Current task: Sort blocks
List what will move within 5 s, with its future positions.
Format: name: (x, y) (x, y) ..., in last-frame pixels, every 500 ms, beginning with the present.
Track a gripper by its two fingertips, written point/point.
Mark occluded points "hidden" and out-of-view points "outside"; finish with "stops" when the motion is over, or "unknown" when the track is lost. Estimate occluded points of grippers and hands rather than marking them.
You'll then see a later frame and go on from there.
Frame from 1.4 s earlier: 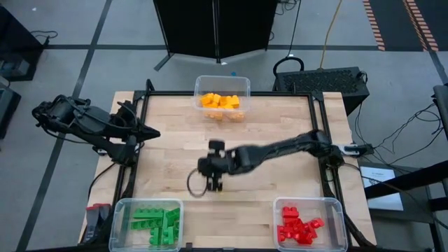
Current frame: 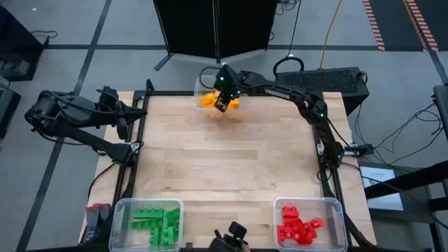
robot's left gripper: (147, 112)/(147, 112) (147, 112)/(147, 112) (147, 112)/(147, 112) (148, 111)/(148, 111) (127, 99)/(127, 99) (106, 103)/(106, 103) (109, 110)/(109, 110) (136, 123)/(136, 123) (161, 127)/(161, 127) (169, 143)/(169, 143) (172, 155)/(172, 155)
robot's right gripper: (219, 98)/(222, 94) (220, 102)/(224, 97) (221, 92)/(225, 84) (275, 85)/(278, 74) (331, 122)/(328, 110) (359, 142)/(352, 130) (358, 142)/(352, 131) (329, 143)/(323, 133) (321, 141)/(316, 132) (313, 142)/(306, 132) (299, 150)/(294, 141)

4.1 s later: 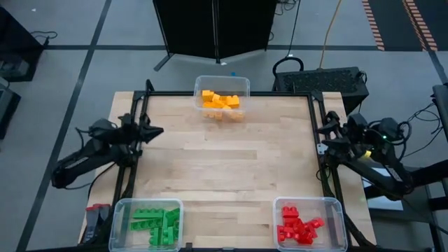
robot's left gripper: (163, 130)/(163, 130) (170, 144)/(170, 144) (172, 157)/(172, 157) (175, 158)/(175, 158) stops
robot's right gripper: (320, 141)/(314, 131) (312, 144)/(306, 133) (298, 152)/(292, 143) (288, 158)/(284, 149) (282, 157)/(280, 147) (278, 147)/(278, 138) stops

